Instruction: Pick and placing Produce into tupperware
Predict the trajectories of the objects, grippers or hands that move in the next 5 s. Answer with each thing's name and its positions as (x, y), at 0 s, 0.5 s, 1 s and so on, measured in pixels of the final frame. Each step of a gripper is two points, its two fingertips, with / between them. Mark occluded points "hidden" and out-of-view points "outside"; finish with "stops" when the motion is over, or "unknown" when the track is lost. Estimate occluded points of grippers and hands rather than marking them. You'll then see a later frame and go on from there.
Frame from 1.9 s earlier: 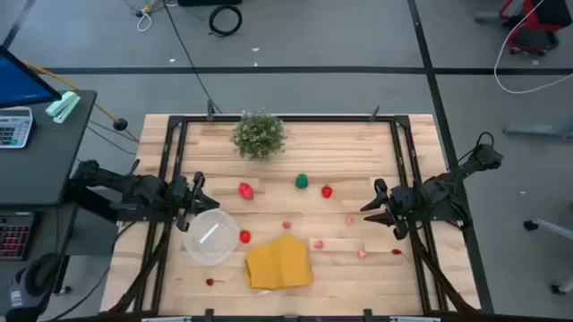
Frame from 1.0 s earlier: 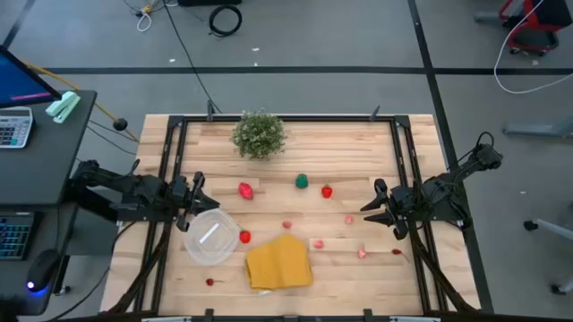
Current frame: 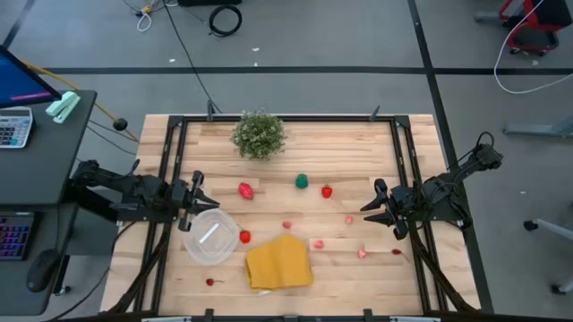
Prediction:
robot's left gripper: (219, 204)/(219, 206) (219, 204)/(219, 206) (214, 195)/(214, 197) (200, 170)/(199, 176) (230, 167)/(232, 183) (252, 172)/(253, 187) (241, 182)/(236, 196) (246, 184)/(238, 196) (242, 181)/(235, 192) (246, 182)/(246, 196) (242, 187)/(242, 203)

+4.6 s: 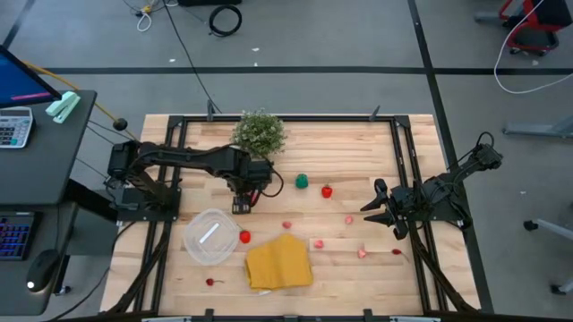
large pink-red toy fruit: (250, 195) (250, 195) (250, 195) (250, 195) (250, 195) (250, 195) (250, 195) (250, 195) hidden hidden (210, 226)
robot's left gripper: (247, 186)/(247, 200) (242, 185)/(242, 201) (245, 186)/(245, 202) (248, 186)/(247, 202) (247, 189)/(248, 205) (246, 188)/(248, 203) (244, 187)/(245, 202) (244, 190)/(244, 202) (235, 192)/(235, 203) (222, 189)/(224, 201) (208, 224)/(213, 237)

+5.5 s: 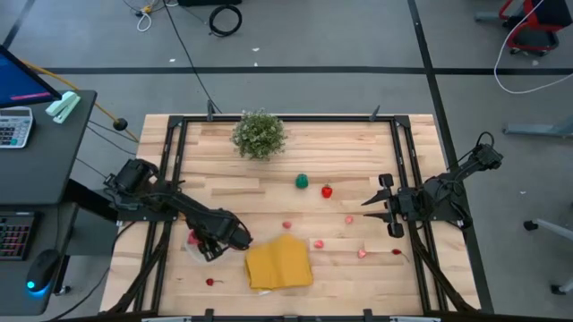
robot's left gripper: (190, 230)/(197, 244) (194, 233)/(200, 248) (204, 231)/(211, 247) (257, 223)/(263, 241) (251, 209)/(252, 227) (240, 214)/(241, 229) (242, 215)/(242, 230) (237, 215)/(238, 230) (234, 215)/(234, 230) (242, 222)/(242, 237) (241, 221)/(241, 234)

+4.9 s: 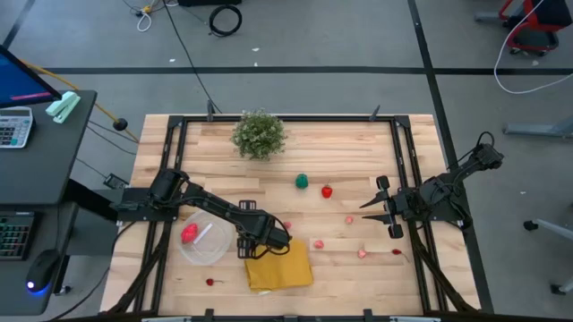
robot's left gripper: (243, 222)/(243, 236) (233, 221)/(236, 234) (234, 225)/(237, 237) (253, 221)/(260, 231) (249, 230)/(260, 236) (247, 231)/(258, 235) (247, 232)/(257, 235) (248, 234)/(253, 236) (252, 231)/(252, 231) (257, 222)/(257, 222) (225, 228)/(225, 228)

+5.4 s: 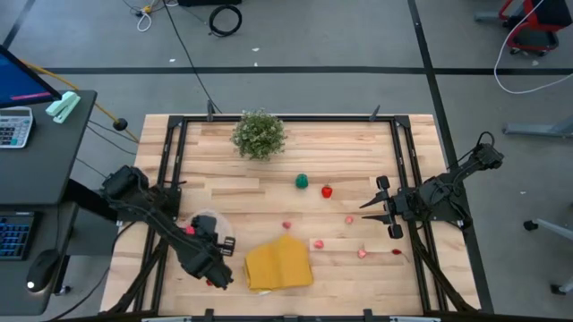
robot's left gripper: (208, 234)/(209, 234) (204, 223)/(213, 225) (239, 189)/(248, 194) (246, 176)/(254, 179) (263, 179)/(272, 181) (281, 184)/(289, 184) (286, 184)/(294, 185) stops
robot's right gripper: (362, 218)/(359, 208) (362, 217)/(360, 208) (383, 199)/(382, 188) (371, 194)/(370, 184) (360, 196)/(360, 187) stops

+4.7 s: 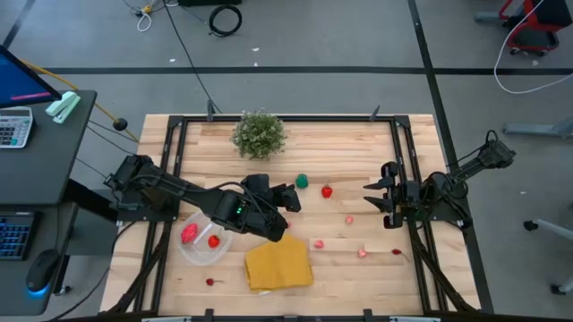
robot's left gripper: (286, 184)/(294, 185) (286, 184)/(294, 185) (286, 184)/(294, 185) (286, 184)/(294, 185) (286, 184)/(294, 185) (286, 184)/(294, 185) (286, 184)/(294, 185) (286, 184)/(294, 185) (291, 176)/(299, 175) (291, 156)/(298, 154) (294, 145)/(300, 142)
robot's right gripper: (364, 197)/(363, 187) (364, 197)/(363, 187) (362, 199)/(361, 189) (368, 197)/(370, 189) (366, 196)/(369, 189) (366, 196)/(369, 189) (366, 196)/(369, 189) (371, 199)/(374, 191) (379, 199)/(383, 191) (372, 209)/(375, 201) (361, 215)/(364, 204)

